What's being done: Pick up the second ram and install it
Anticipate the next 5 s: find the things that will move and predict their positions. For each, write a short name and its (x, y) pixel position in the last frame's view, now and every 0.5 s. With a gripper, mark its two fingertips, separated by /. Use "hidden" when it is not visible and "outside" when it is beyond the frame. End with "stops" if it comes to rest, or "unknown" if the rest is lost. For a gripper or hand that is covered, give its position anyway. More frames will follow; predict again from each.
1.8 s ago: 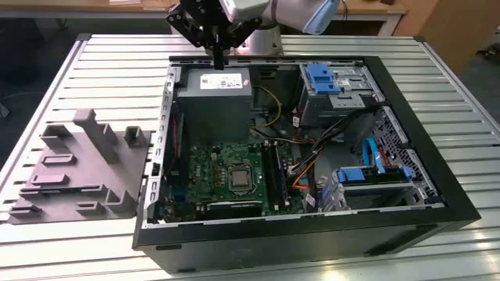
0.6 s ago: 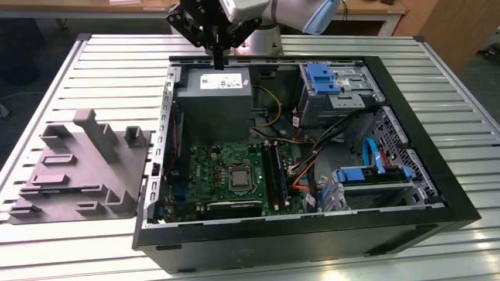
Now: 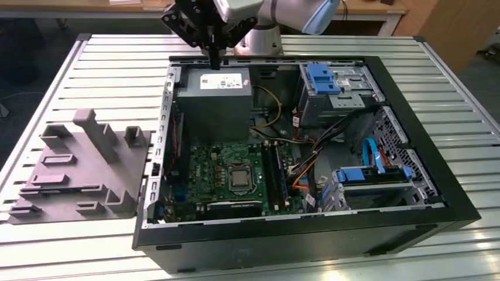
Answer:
gripper: (218, 73)/(217, 73) (211, 73)/(211, 73) (204, 74)/(204, 74) (196, 74)/(196, 74) (189, 74)/(188, 74) (180, 74)/(180, 74) (171, 75)/(171, 75) (161, 75)/(161, 75) (151, 76)/(151, 76) (140, 76)/(140, 76) (130, 77)/(130, 77)

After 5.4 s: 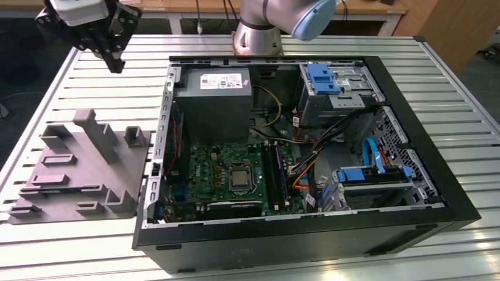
gripper: (121, 77)/(121, 77) (112, 78)/(111, 78) (102, 79)/(102, 79) (95, 80)/(95, 80) (90, 82)/(90, 82) (87, 86)/(87, 86) (85, 90)/(85, 90) (83, 95)/(83, 95) (81, 100)/(81, 100) (77, 103)/(77, 103) (72, 107)/(72, 107)

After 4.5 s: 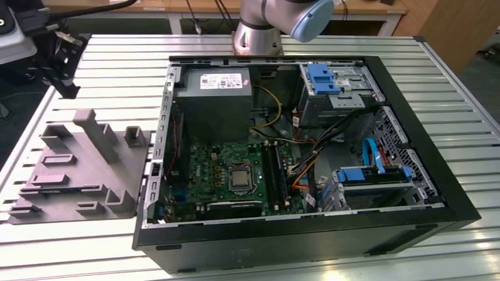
gripper: (77, 103)/(77, 103) (72, 107)/(72, 107) (68, 110)/(68, 110) (65, 114)/(65, 114) (63, 118)/(63, 118) (60, 122)/(60, 122) (56, 125)/(56, 125) (54, 129)/(54, 129) (52, 134)/(52, 134) (50, 138)/(50, 138) (49, 144)/(49, 144)

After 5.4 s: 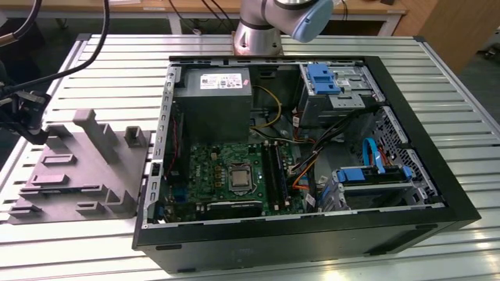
gripper: (48, 148)/(48, 148) (49, 154)/(48, 154) (50, 158)/(50, 158) (51, 160)/(50, 160) stops

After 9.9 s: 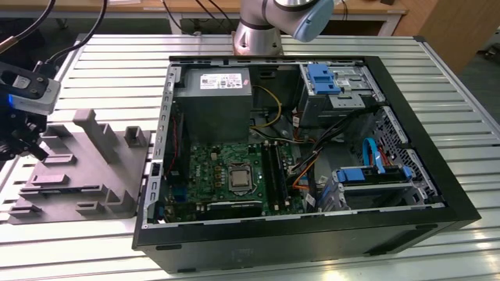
gripper: (47, 163)/(47, 163) (47, 164)/(46, 164) (46, 164)/(46, 164) (46, 165)/(46, 165) (46, 166)/(46, 166) (44, 170)/(44, 170) (44, 172)/(44, 172) (45, 173)/(45, 174) stops

